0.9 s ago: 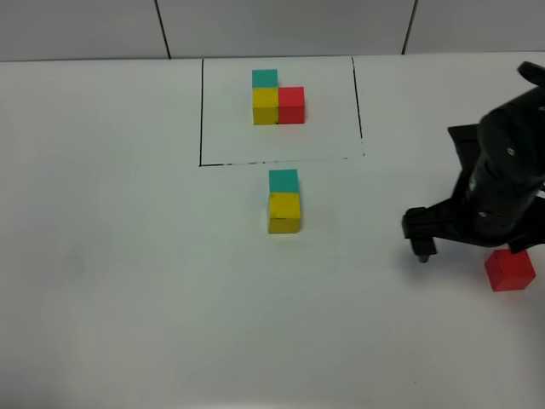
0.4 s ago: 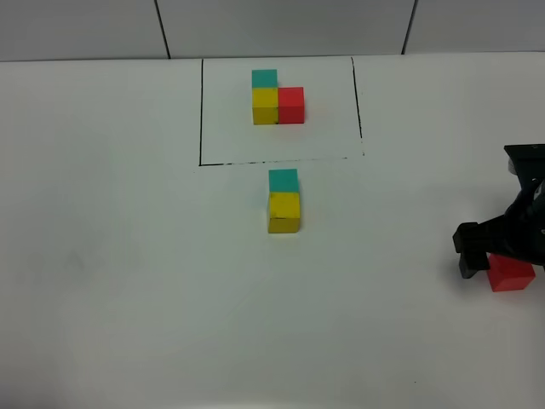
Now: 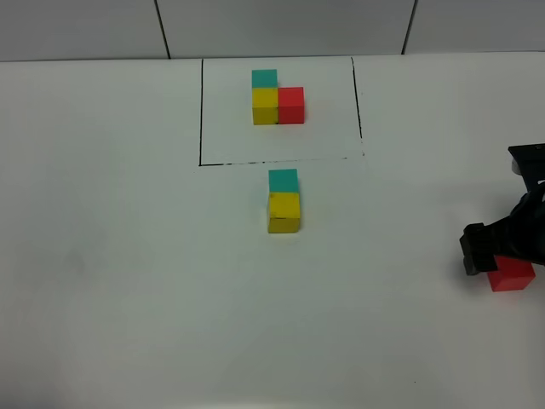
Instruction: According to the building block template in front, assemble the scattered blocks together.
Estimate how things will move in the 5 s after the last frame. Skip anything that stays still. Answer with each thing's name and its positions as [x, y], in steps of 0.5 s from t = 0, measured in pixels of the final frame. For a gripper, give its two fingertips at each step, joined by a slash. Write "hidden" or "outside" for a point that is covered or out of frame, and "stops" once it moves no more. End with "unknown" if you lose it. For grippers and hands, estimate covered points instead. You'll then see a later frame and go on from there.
red block: [510, 270] [509, 271] [485, 262] [404, 236] [361, 223] [330, 216] [315, 213] [313, 214] stops
black robot gripper: [472, 273]/[543, 267] [469, 290]/[539, 282] [467, 287]/[504, 261] [411, 259]/[412, 226] [372, 246]/[367, 213] [342, 239]/[338, 206] [327, 236]/[324, 203] [324, 237]/[322, 204] stops

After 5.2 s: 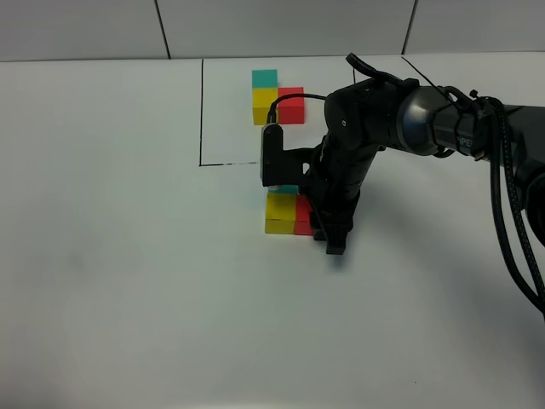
black robot gripper: [322, 239]/[321, 204] [325, 253]/[324, 192] [394, 198]/[404, 166] [464, 143]/[483, 140] outside outside outside outside outside outside outside

